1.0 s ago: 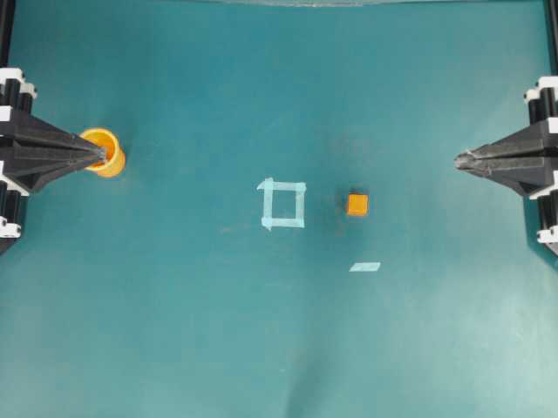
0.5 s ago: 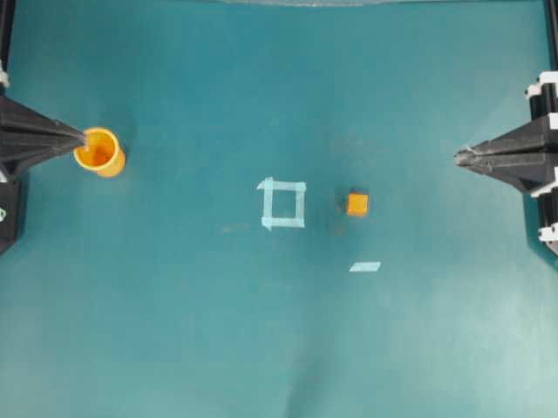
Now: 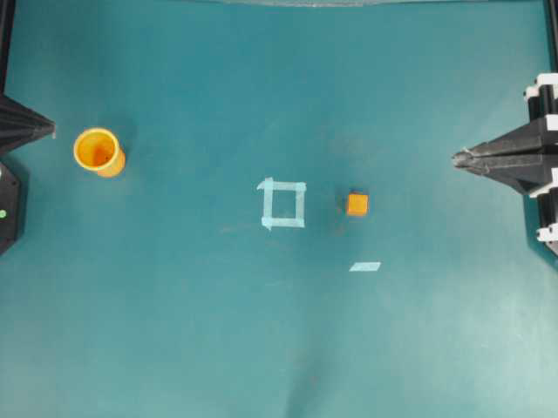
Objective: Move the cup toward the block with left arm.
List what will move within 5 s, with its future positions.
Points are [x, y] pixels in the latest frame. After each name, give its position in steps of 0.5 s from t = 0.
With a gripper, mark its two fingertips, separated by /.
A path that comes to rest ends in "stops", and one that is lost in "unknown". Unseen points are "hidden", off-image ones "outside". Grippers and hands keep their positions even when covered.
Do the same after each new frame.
orange cup: [99, 152] [99, 152] [99, 152] [99, 152] [105, 152] [112, 152] [108, 152] [109, 152] [128, 154] [209, 163] [285, 174]
robot's left gripper: [57, 122]/[59, 130] [49, 116]/[58, 136] [46, 107]/[67, 154] [56, 128]/[84, 168] [92, 129]/[125, 166] [108, 128]/[143, 164] [100, 135]/[136, 171] [108, 140]/[137, 170] [126, 142]/[155, 175] [205, 144]/[232, 183] [289, 157]/[313, 201]
robot's right gripper: [462, 173]/[460, 150] [456, 175]/[454, 152] [454, 177]/[452, 155] [448, 179]/[447, 157] [446, 180]/[444, 158] [444, 181]/[442, 159] [440, 183]/[438, 161] stops

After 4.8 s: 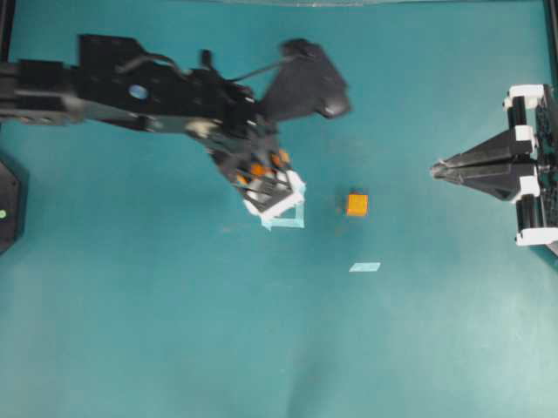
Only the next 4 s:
orange cup: [264, 169] [329, 184] [360, 189] [362, 191] stops
robot's left gripper: [264, 151]/[289, 194] [331, 161]/[353, 207] [364, 165]/[386, 211] [369, 166]/[389, 212] stops

